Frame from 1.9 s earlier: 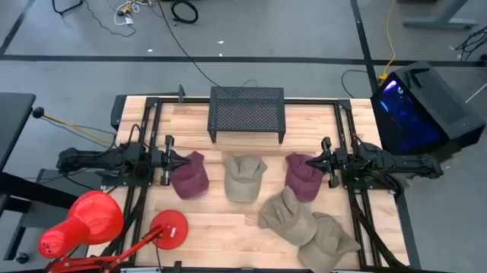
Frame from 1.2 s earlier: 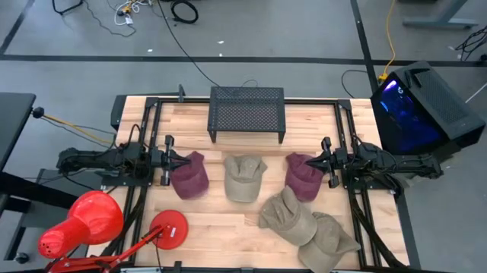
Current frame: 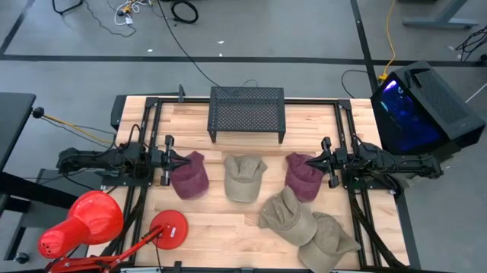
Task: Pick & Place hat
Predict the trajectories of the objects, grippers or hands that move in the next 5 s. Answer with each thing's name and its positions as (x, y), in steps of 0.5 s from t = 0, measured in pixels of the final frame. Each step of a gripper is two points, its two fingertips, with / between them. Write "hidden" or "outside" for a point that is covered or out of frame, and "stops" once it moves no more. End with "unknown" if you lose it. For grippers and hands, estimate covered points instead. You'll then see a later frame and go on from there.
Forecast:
robot's left gripper: (191, 161)/(191, 162) (191, 161)/(191, 162) (191, 161)/(191, 162) (191, 161)/(191, 162) (191, 161)/(191, 162) (191, 161)/(191, 162) (191, 161)/(191, 162) (191, 161)/(191, 162) (191, 161)/(191, 162) (190, 159)/(190, 161) (178, 149)/(178, 151)

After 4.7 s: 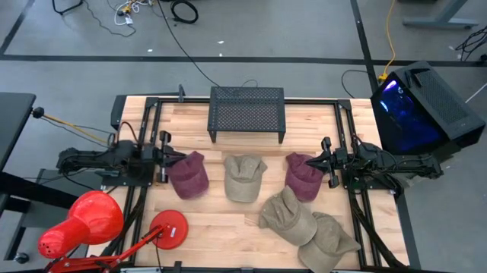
robot's left gripper: (187, 155)/(186, 157) (173, 148)/(173, 149) (151, 134)/(151, 134) (132, 120)/(131, 121) (143, 112)/(143, 112) (155, 111)/(155, 111) (158, 111)/(157, 111) (172, 121)/(172, 121) (180, 131)/(180, 131) (181, 136)/(181, 137) (181, 143)/(181, 143)

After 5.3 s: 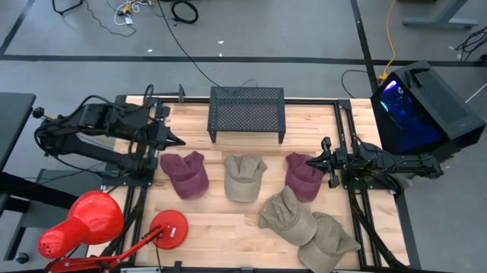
robot's left gripper: (186, 144)/(186, 144) (193, 148)/(193, 148) (199, 153)/(199, 154) (195, 162)/(195, 162) (188, 164)/(187, 166) (188, 163)/(184, 168) (191, 162)/(182, 170) (191, 164)/(182, 172) stops

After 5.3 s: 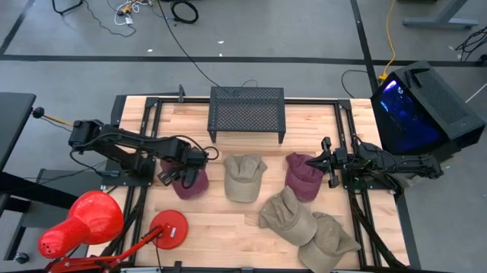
maroon cap: (186, 174) (187, 174) (188, 174) (188, 174) (189, 174) (189, 172) (190, 168) (196, 160) (200, 155) (201, 158) (204, 165)
robot's left gripper: (188, 169)/(182, 174) (188, 171)/(184, 173) (187, 171)/(186, 172) (186, 172)/(186, 172) (185, 172)/(185, 173) (186, 169)/(185, 170) (184, 166)/(183, 166) (190, 156)/(189, 156) (191, 153)/(191, 153) (192, 155)/(192, 155) (195, 161)/(195, 161)

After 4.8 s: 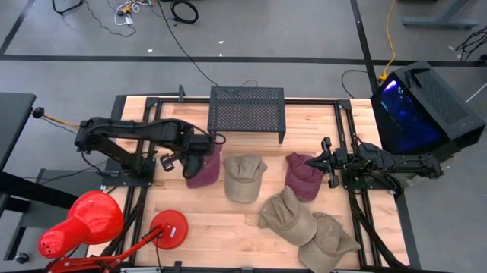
maroon cap: (203, 162) (205, 168) (206, 170) (200, 173) (198, 178) (198, 175) (199, 177) stops
robot's left gripper: (194, 159)/(194, 159) (198, 163)/(198, 163) (198, 166)/(198, 166) (197, 170)/(196, 171) (194, 175)/(193, 175) (196, 170)/(195, 170) (201, 172)/(199, 172) (202, 173)/(196, 174) (205, 168)/(196, 171) (203, 165)/(196, 172) (202, 156)/(198, 165)

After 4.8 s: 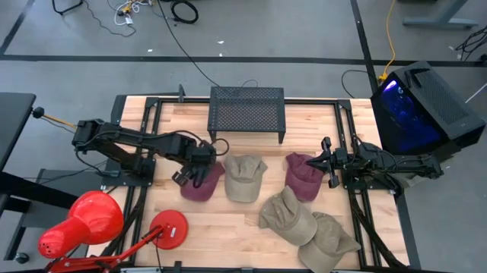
robot's left gripper: (204, 164)/(198, 172) (198, 156)/(196, 166) (195, 159)/(202, 166) (193, 161)/(201, 166) (192, 166)/(200, 171) (194, 169)/(202, 174) (196, 170)/(203, 175) (198, 171)/(201, 173) (199, 172)/(199, 172) (194, 170)/(194, 170) (193, 166)/(194, 167)

